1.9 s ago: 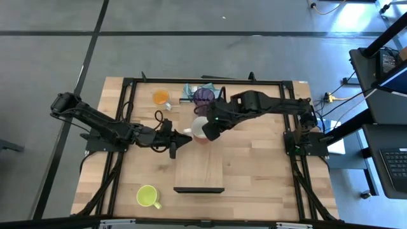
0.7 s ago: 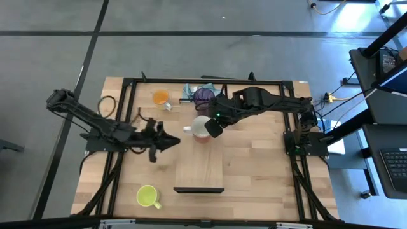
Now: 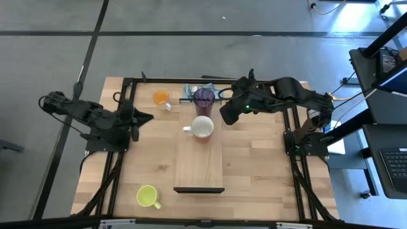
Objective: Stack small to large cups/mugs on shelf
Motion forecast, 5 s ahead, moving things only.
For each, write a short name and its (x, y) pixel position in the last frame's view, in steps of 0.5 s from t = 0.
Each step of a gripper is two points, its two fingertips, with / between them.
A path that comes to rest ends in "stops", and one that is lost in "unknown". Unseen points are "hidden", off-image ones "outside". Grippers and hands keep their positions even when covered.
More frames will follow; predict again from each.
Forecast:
orange mug with white handle: (162, 100) (162, 100) (162, 100) (162, 100) (162, 100) (162, 100) (162, 100) (162, 100) (160, 101) (159, 107) (157, 115)
robot's left gripper: (154, 116)/(154, 117) (148, 104)/(149, 105) (147, 98)/(150, 103) (145, 97)/(149, 102) (146, 94)/(152, 96) (150, 94)/(155, 97) (153, 96)/(157, 98) (152, 96)/(156, 98) (154, 96)/(154, 97) (151, 99)/(151, 99) (151, 104)/(151, 104)
robot's right gripper: (226, 104)/(232, 100) (226, 102)/(233, 97) (226, 103)/(234, 98) (227, 106)/(234, 101) (234, 101)/(240, 95) (235, 95)/(242, 90) stops

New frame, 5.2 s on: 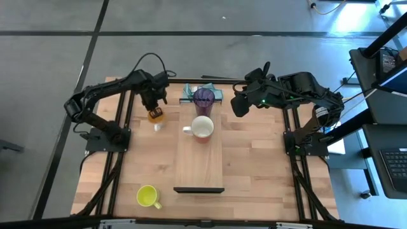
orange mug with white handle: (156, 118) (154, 127) (153, 136) (151, 142) (151, 143) (151, 144) (154, 143) (155, 142) stops
robot's left gripper: (153, 110)/(153, 110) (153, 122)/(153, 122) (153, 131)/(153, 131) (153, 131)/(153, 131) (150, 134)/(150, 134) (151, 134)/(151, 134) (153, 133)/(152, 135) (153, 130)/(153, 132) (149, 123)/(150, 125) (144, 134)/(145, 135) (147, 135)/(148, 136)

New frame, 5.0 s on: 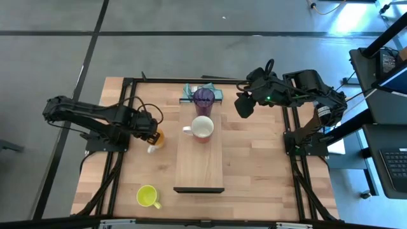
orange mug with white handle: (156, 139) (156, 142) (156, 142) (156, 142) (156, 142) (156, 143) (156, 140) (158, 139) (170, 146) (183, 154) (187, 156)
robot's left gripper: (147, 135)/(148, 136) (149, 135)/(151, 136) (149, 134)/(151, 135) (151, 134)/(154, 136) (150, 137)/(152, 139) (152, 138)/(152, 138) (155, 135)/(155, 135) (153, 132)/(153, 133) (165, 139)/(166, 139) (181, 146)/(181, 147) (184, 147)/(184, 148)

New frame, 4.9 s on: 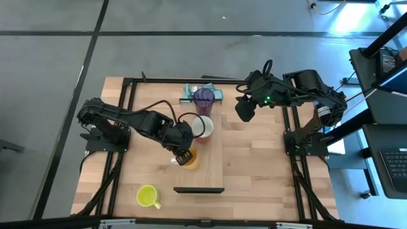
robot's left gripper: (184, 148)/(184, 149) (184, 146)/(185, 146) (185, 145)/(186, 147) (187, 144)/(188, 146) (184, 138)/(186, 141) (176, 140)/(178, 142) (177, 141)/(178, 143) (179, 143)/(181, 145) (182, 144)/(183, 145) (173, 139)/(174, 141) (178, 145)/(179, 147)

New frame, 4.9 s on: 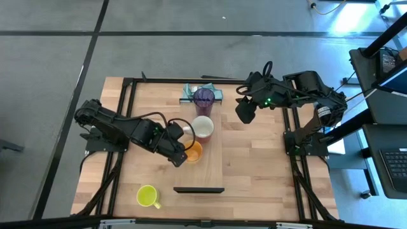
robot's left gripper: (176, 145)/(178, 146) (183, 145)/(184, 147) (188, 142)/(190, 144) (186, 142)/(187, 143) (185, 138)/(186, 140) (189, 136)/(190, 136) (191, 134)/(191, 134) (193, 138)/(193, 138) stops
robot's right gripper: (236, 101)/(242, 95) (236, 101)/(242, 95) (236, 103)/(242, 96) (236, 106)/(242, 100) (239, 126)/(239, 126) (225, 143)/(225, 143) (213, 144)/(213, 144) (213, 142)/(213, 142) (212, 140)/(212, 140) (212, 136)/(212, 136) (214, 136)/(214, 136)

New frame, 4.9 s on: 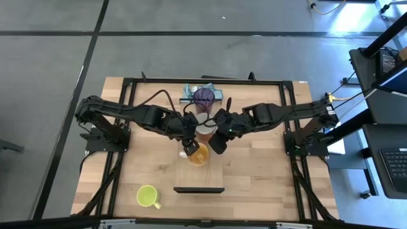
robot's left gripper: (195, 136)/(195, 136) (185, 141)/(185, 141) (182, 150)/(182, 150) (185, 158)/(185, 158) (188, 152)/(188, 152) (190, 150)/(190, 150) (191, 149)/(191, 149) (191, 149)/(191, 149) (192, 148)/(192, 148) (191, 150)/(191, 150) (187, 151)/(187, 152)
robot's right gripper: (214, 136)/(214, 136) (218, 147)/(218, 147) (218, 158)/(218, 158) (215, 165)/(215, 165) (214, 164)/(214, 164) (215, 159)/(215, 159) (214, 156)/(214, 156) (215, 153)/(216, 153) stops

